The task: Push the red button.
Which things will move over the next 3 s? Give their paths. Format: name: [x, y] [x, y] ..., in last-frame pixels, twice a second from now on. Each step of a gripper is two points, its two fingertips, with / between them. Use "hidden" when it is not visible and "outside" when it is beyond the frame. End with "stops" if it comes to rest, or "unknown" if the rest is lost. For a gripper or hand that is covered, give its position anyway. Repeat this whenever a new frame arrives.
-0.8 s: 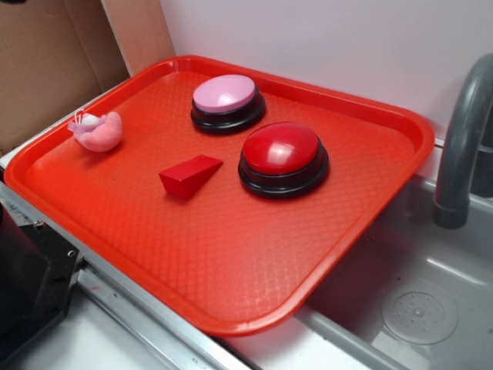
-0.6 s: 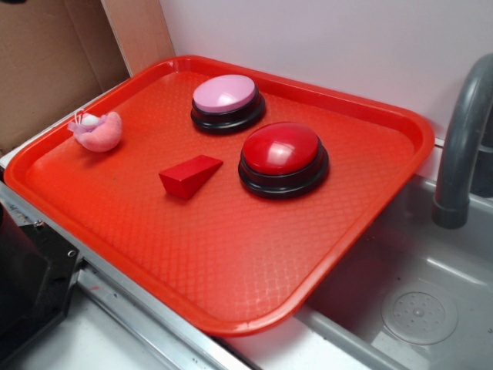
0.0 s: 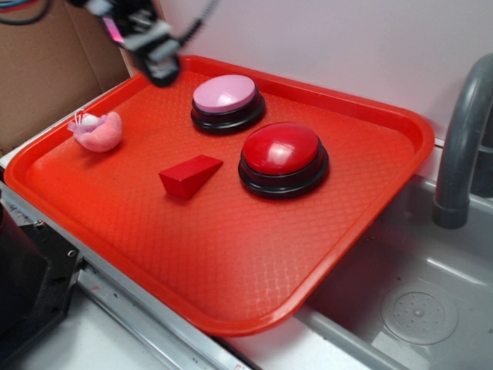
robot's right gripper: [136, 50]/[165, 78] [219, 96]/[249, 124] [262, 118]/[297, 144] [270, 121]/[305, 151] [231, 66]/[269, 98] [222, 47]/[261, 79] [215, 44]/[249, 76]

